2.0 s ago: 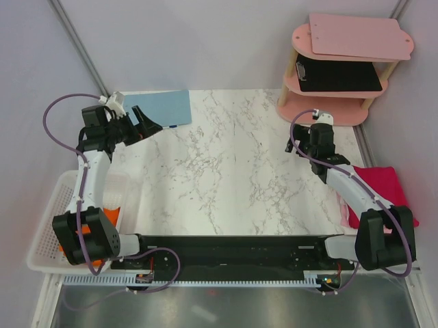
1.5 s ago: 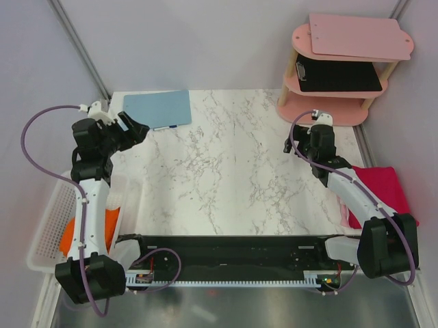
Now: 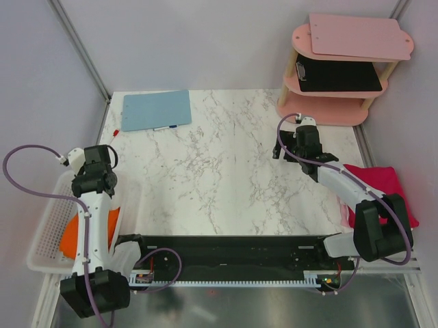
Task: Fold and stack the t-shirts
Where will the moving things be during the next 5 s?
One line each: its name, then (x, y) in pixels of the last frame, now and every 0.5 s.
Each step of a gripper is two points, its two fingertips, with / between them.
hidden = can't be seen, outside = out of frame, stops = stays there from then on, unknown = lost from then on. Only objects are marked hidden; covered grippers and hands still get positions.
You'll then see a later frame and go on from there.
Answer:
orange t-shirt: (89, 234) (89, 236) (91, 229) (98, 205) (100, 199) (101, 196) (101, 197) (105, 183) (122, 126) (210, 142) (231, 164)
white plastic basket: (81, 222) (81, 222) (82, 214) (89, 190) (92, 187) stops
robot's left gripper: (96, 191)/(96, 191) (106, 195)/(106, 195) (108, 182)/(108, 182) (108, 159)/(108, 159) (97, 165)/(114, 153) (100, 197)/(118, 182) (102, 205)/(118, 191) (102, 185)/(102, 185) (118, 125)/(118, 124) (210, 140)/(210, 140) (232, 157)/(232, 157)
robot's right gripper: (274, 150)/(295, 152) (274, 147)/(295, 149) (272, 142)/(292, 144) (268, 141)/(288, 143) (264, 143)/(284, 145) (259, 144)/(279, 145) (257, 144)/(276, 146) (256, 145)/(275, 146) (259, 144)/(278, 146) (268, 135)/(288, 137) (261, 150)/(280, 152)

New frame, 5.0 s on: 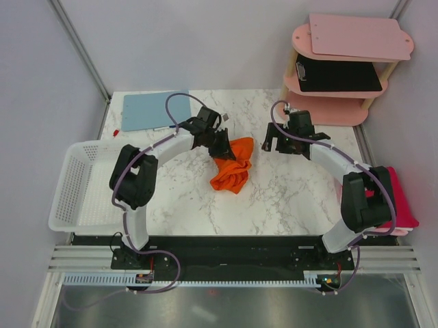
orange t-shirt: (232, 165) (212, 151) (209, 148) (209, 148) (226, 141) (278, 131) (246, 136) (233, 130) (254, 160) (259, 168) (260, 171)
robot's left gripper: (233, 159)/(233, 159) (194, 150)/(211, 141) (190, 145)/(207, 136) (184, 151)/(202, 142) (176, 153)/(195, 144) (172, 155)/(191, 147) (160, 155)/(179, 145) (156, 160)/(176, 151) (160, 162)/(180, 153) (183, 171)/(203, 166) (185, 175)/(205, 170)
robot's right gripper: (263, 148)/(282, 149) (229, 165)/(245, 164) (216, 165)/(231, 165) (220, 165)/(220, 165) (240, 131)/(240, 131) (283, 80)/(283, 80) (229, 83)/(229, 83) (226, 91)/(226, 91) (283, 141)/(308, 141) (247, 140)/(269, 136) (225, 174)/(243, 165)

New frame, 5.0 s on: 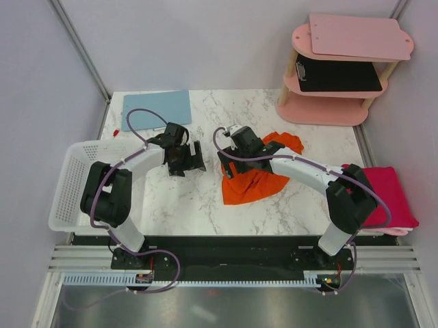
orange t-shirt: (260, 171) (260, 171) (260, 171) (252, 172) (246, 174) stops
robot's left gripper: (185, 174)/(205, 169) (185, 175)/(205, 170) (184, 175)/(204, 170) (185, 175)/(204, 170) (213, 161)/(230, 157) (212, 172)/(229, 167) (213, 185)/(227, 177) (218, 182)/(231, 174) (217, 175)/(231, 167) (218, 183)/(231, 175) (220, 183)/(232, 175)
robot's right gripper: (226, 173)/(245, 164) (223, 182)/(238, 174) (229, 177)/(236, 174) (235, 166)/(235, 166) (240, 157)/(240, 157) (241, 165)/(241, 165) (241, 165)/(241, 165) (241, 164)/(241, 164) (246, 160)/(246, 160) (250, 161)/(250, 161) (250, 164)/(250, 164)

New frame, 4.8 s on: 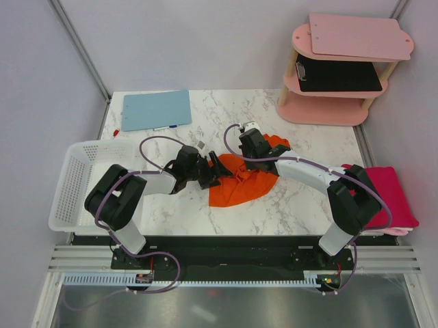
orange t-shirt: (245, 174) (245, 174) (245, 174) (245, 174) (244, 174) (239, 175) (234, 168) (243, 150) (223, 163) (205, 175) (205, 176)
robot's left gripper: (220, 182)/(232, 174) (220, 182)/(232, 175) (226, 179)/(226, 179) (220, 170)/(220, 170) (208, 165)/(208, 165) (194, 157)/(194, 157) (171, 147)/(171, 147) (150, 121)/(150, 121) (136, 128)/(136, 128) (144, 153)/(144, 153) (146, 159)/(146, 159)
robot's right gripper: (250, 162)/(250, 162) (249, 165)/(249, 165) (249, 165)/(249, 165) (242, 173)/(259, 167) (247, 170)/(248, 170) (249, 158)/(249, 158) (274, 151)/(274, 151) (299, 126)/(299, 126) (292, 136)/(310, 136) (253, 163)/(273, 161) (229, 166)/(244, 166)

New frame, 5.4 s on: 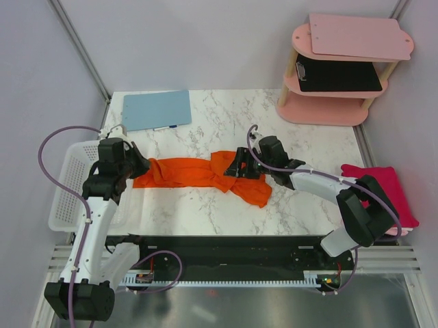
orange t-shirt: (205, 176) (205, 176) (205, 176) (208, 173) (221, 166) (226, 166) (217, 178) (216, 186) (221, 178) (223, 167) (224, 163)
robot's left gripper: (148, 162)/(148, 162) (149, 163)/(149, 163) (148, 163)/(148, 163) (149, 164)/(149, 164) (141, 147)/(141, 147) (120, 134)/(120, 134) (98, 150)/(98, 150) (130, 117)/(130, 117) (158, 128)/(158, 128) (154, 106)/(154, 106) (153, 134)/(153, 134)
robot's right gripper: (225, 173)/(237, 174) (221, 189)/(232, 190) (223, 190)/(229, 191) (229, 178)/(229, 178) (274, 124)/(274, 124) (306, 133)/(306, 133) (333, 141)/(333, 141) (286, 117)/(286, 117) (266, 131)/(266, 131) (262, 105)/(262, 105) (268, 116)/(268, 116)

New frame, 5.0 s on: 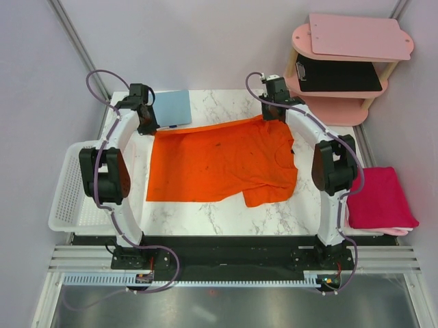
robot's left gripper: (153, 133)/(153, 133) (148, 139)/(148, 139) (138, 151)/(159, 146) (144, 146)/(165, 141) (167, 143)/(189, 141) (170, 146)/(192, 144) (169, 151)/(191, 150) (169, 153)/(190, 152) (172, 155)/(193, 154) stops
robot's right gripper: (268, 116)/(268, 116) (264, 126)/(264, 126) (262, 158)/(273, 154) (272, 141)/(288, 140) (279, 143)/(280, 143) (267, 135)/(268, 135) (247, 132)/(250, 132) (254, 137)/(258, 137) (264, 135)/(268, 135) (261, 142)/(261, 142) (268, 134)/(268, 134)

